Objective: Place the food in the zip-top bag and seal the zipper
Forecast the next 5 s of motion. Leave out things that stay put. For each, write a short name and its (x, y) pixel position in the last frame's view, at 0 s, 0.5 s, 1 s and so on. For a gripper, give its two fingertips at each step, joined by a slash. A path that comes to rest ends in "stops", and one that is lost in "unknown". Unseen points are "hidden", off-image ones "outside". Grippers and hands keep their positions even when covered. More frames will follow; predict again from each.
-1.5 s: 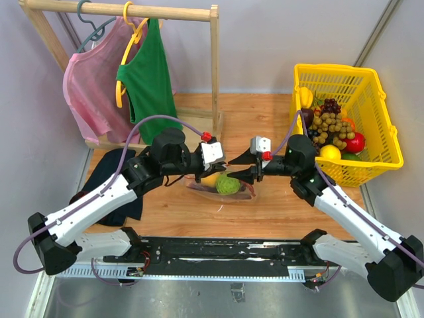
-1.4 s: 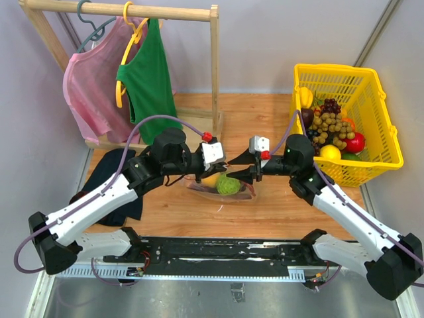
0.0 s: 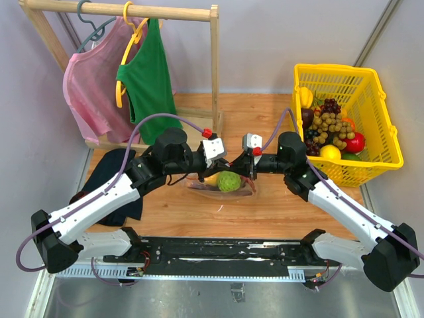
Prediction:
clear zip-top bag with food: (221, 182) (223, 180) (225, 181) (226, 185) (225, 183) (218, 180) (213, 183) (212, 182) (216, 179) (222, 174) (229, 169)
robot's left gripper: (229, 166)/(229, 167) (225, 164)/(225, 165) (223, 166)/(224, 167) (225, 168)/(225, 170) (224, 166)/(224, 167) (217, 162)/(217, 163) (216, 167)/(217, 169) (218, 169)/(218, 170) (213, 166)/(213, 167) (208, 166)/(209, 167) (207, 165)/(208, 166)
robot's right gripper: (224, 168)/(224, 168) (227, 166)/(227, 165) (228, 170)/(229, 163) (227, 168)/(227, 163) (229, 163)/(229, 162) (234, 159)/(235, 158) (230, 167)/(233, 153) (226, 163)/(226, 162) (232, 155)/(233, 154) (243, 149)/(243, 148) (255, 143)/(255, 143)

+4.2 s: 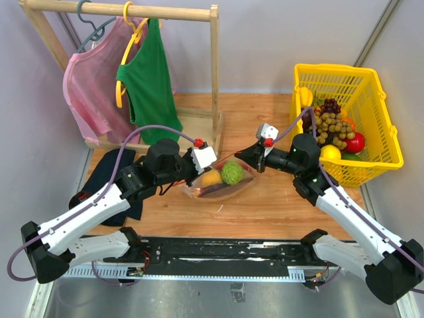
clear zip-top bag with food: (218, 178) (225, 172) (232, 167) (237, 163) (238, 159) (238, 152) (241, 167) (249, 178) (253, 183) (251, 186) (249, 189)
robot's left gripper: (210, 166)/(211, 168) (208, 166)/(208, 167) (207, 165)/(207, 166) (205, 164)/(206, 165) (206, 160)/(207, 161) (208, 150)/(208, 151) (210, 177)/(211, 178) (220, 193)/(220, 194) (217, 179)/(222, 186) (171, 146)/(192, 152) (130, 146)/(156, 146)
robot's right gripper: (235, 153)/(236, 153) (247, 146)/(247, 145) (259, 142)/(259, 141) (269, 138)/(269, 138) (269, 137)/(269, 137) (266, 132)/(267, 131) (265, 151)/(269, 148) (273, 158)/(289, 148) (291, 159)/(314, 151) (303, 161)/(333, 155) (318, 160)/(350, 162)

